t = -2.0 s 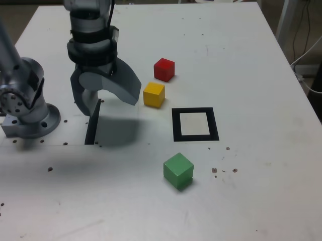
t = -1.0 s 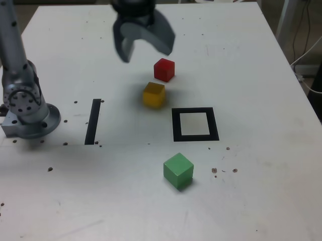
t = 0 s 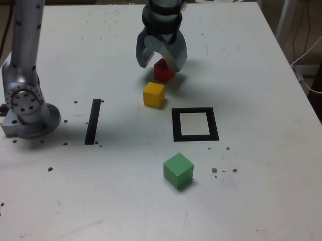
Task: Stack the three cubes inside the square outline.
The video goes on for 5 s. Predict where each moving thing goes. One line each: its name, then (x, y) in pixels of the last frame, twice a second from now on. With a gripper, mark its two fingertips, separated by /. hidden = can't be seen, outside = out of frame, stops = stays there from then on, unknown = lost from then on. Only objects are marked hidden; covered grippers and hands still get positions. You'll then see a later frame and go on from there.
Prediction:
red cube: (164, 70) (165, 70) (168, 71) (171, 72) (181, 97) (196, 112) (196, 115) (195, 118) (194, 121) stops
gripper: (174, 75)/(151, 65) (170, 79)/(151, 71) (165, 79)/(155, 74) (181, 68)/(168, 65) (189, 110)/(175, 107) (201, 119)/(188, 118) (201, 122)/(186, 121) (219, 129)/(182, 124) (221, 115)/(177, 109) (193, 89)/(151, 78) (175, 81)/(136, 70)

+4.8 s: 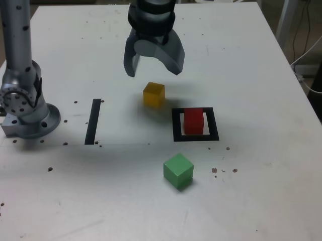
yellow cube: (154, 95) (154, 95) (154, 95) (153, 96) (151, 95) (157, 96) (177, 101) (193, 105) stops
gripper: (177, 81)/(136, 70) (168, 86)/(131, 76) (174, 106)/(140, 94) (162, 104)/(143, 96) (156, 99)/(143, 94) (151, 95)/(145, 92) (178, 80)/(171, 79) (191, 109)/(184, 107) (192, 109)/(185, 108) (191, 107)/(183, 106) (205, 113)/(182, 108)

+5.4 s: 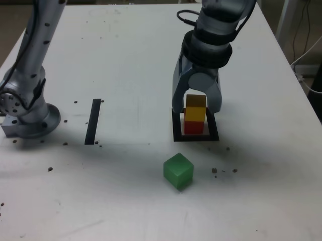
green cube: (178, 171) (178, 171) (178, 171) (178, 171) (178, 171) (178, 171) (176, 170) (174, 170) (170, 163) (167, 129) (172, 84)
gripper: (223, 114)/(180, 105) (224, 100)/(178, 93) (199, 112)/(147, 116) (199, 134)/(152, 147) (197, 152)/(153, 166) (197, 169)/(158, 180) (194, 176)/(163, 184) (189, 176)/(164, 184) (172, 171)/(162, 174) (164, 135)/(157, 136) (174, 86)/(167, 85)

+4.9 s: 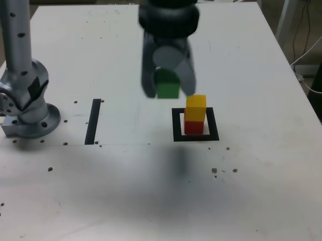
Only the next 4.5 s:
green cube: (168, 84) (188, 82) (201, 89) (200, 90) (200, 91) (198, 92) stops
gripper: (168, 92)/(160, 92) (186, 89)/(178, 90) (199, 96)/(192, 96) (201, 96)/(193, 97) (202, 99)/(189, 100) (208, 101)/(183, 101) (230, 98)/(184, 99) (231, 80)/(181, 83) (182, 59)/(131, 61) (130, 94)/(84, 89)

